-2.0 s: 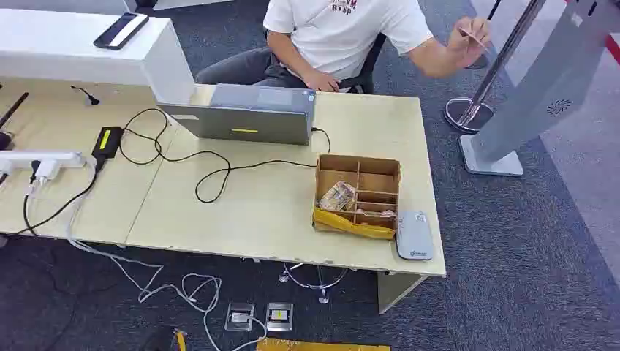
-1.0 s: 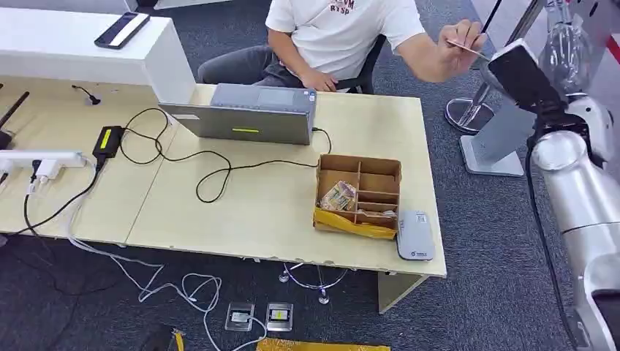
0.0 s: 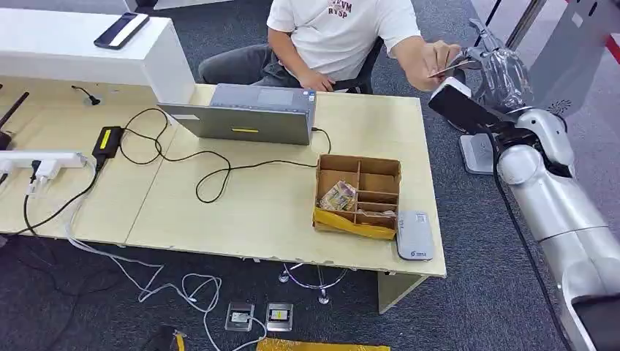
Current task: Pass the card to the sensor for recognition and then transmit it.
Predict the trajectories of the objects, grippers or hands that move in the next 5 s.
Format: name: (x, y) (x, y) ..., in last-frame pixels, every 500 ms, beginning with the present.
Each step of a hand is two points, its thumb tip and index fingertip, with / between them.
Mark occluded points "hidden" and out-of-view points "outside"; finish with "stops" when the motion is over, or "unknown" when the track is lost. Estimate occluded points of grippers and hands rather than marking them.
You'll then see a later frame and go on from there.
small printed card: (449, 69) (448, 69) (459, 112) (472, 159) (456, 192) (447, 205) (438, 214) (434, 217) (433, 216) (434, 211) (445, 176)
robot hand: (452, 67)/(459, 60) (452, 68)/(458, 60) (458, 114)/(463, 107) (471, 163)/(476, 155) (455, 195)/(459, 187) (444, 208)/(448, 201) (435, 217)/(439, 210) (430, 220)/(434, 212) (428, 219)/(432, 211) (428, 214)/(431, 205) (439, 180)/(441, 171)
human hand on the right: (436, 77)/(442, 64) (337, 103)/(343, 112) (327, 111)/(332, 120) (327, 119)/(332, 127) (326, 122)/(331, 130) (325, 123)/(331, 132) (325, 124)/(331, 132) (325, 125)/(330, 133) (325, 125)/(330, 134) (325, 126)/(330, 135) (334, 118)/(337, 129)

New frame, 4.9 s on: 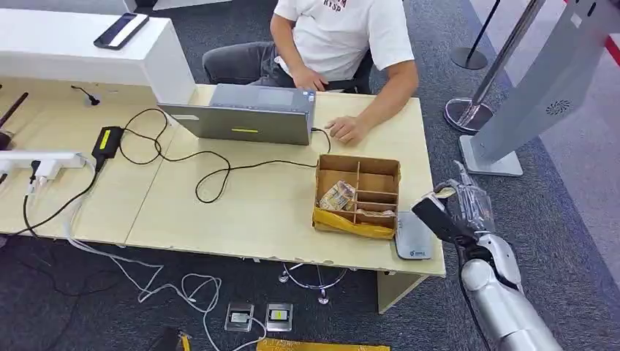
small printed card: (440, 195) (464, 103) (426, 99) (400, 100) (372, 114) (354, 123) stops
robot hand: (434, 198)/(436, 189) (458, 107)/(460, 98) (424, 104)/(424, 94) (399, 110)/(397, 89) (385, 117)/(401, 77) (377, 138)/(403, 85) (381, 179)/(402, 123) (384, 197)/(402, 140) (393, 211)/(405, 160) (392, 222)/(398, 172) (383, 229)/(383, 179)
human hand on the right: (326, 127)/(330, 135) (369, 83)/(364, 108) (385, 87)/(390, 105) (393, 91)/(400, 106) (372, 108)/(375, 125) (358, 120)/(356, 137) (353, 126)/(349, 138) stops

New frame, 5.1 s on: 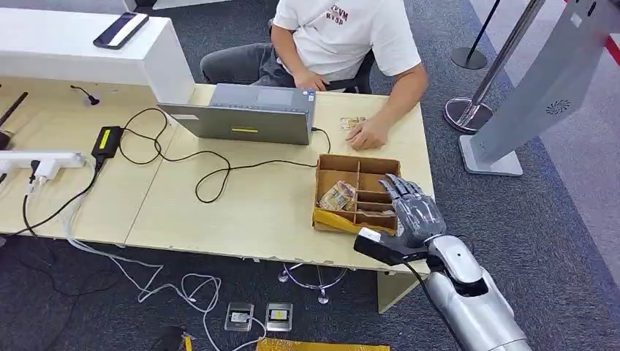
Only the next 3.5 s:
small printed card: (373, 213) (373, 213) (373, 213) (375, 210) (375, 209) hidden (458, 57) (424, 82)
robot hand: (382, 231)/(380, 180) (373, 230)/(370, 181) (371, 226)/(371, 189) (377, 215)/(377, 199) (378, 212)/(376, 201) (426, 131)/(419, 121) (463, 60)/(457, 51) (428, 88)/(423, 75)
human hand on the right: (352, 128)/(346, 139) (352, 128)/(346, 139) (352, 128)/(346, 139) (352, 128)/(346, 139) (352, 128)/(346, 139) (352, 128)/(346, 139) (428, 59)/(451, 74) (413, 83)/(427, 95)

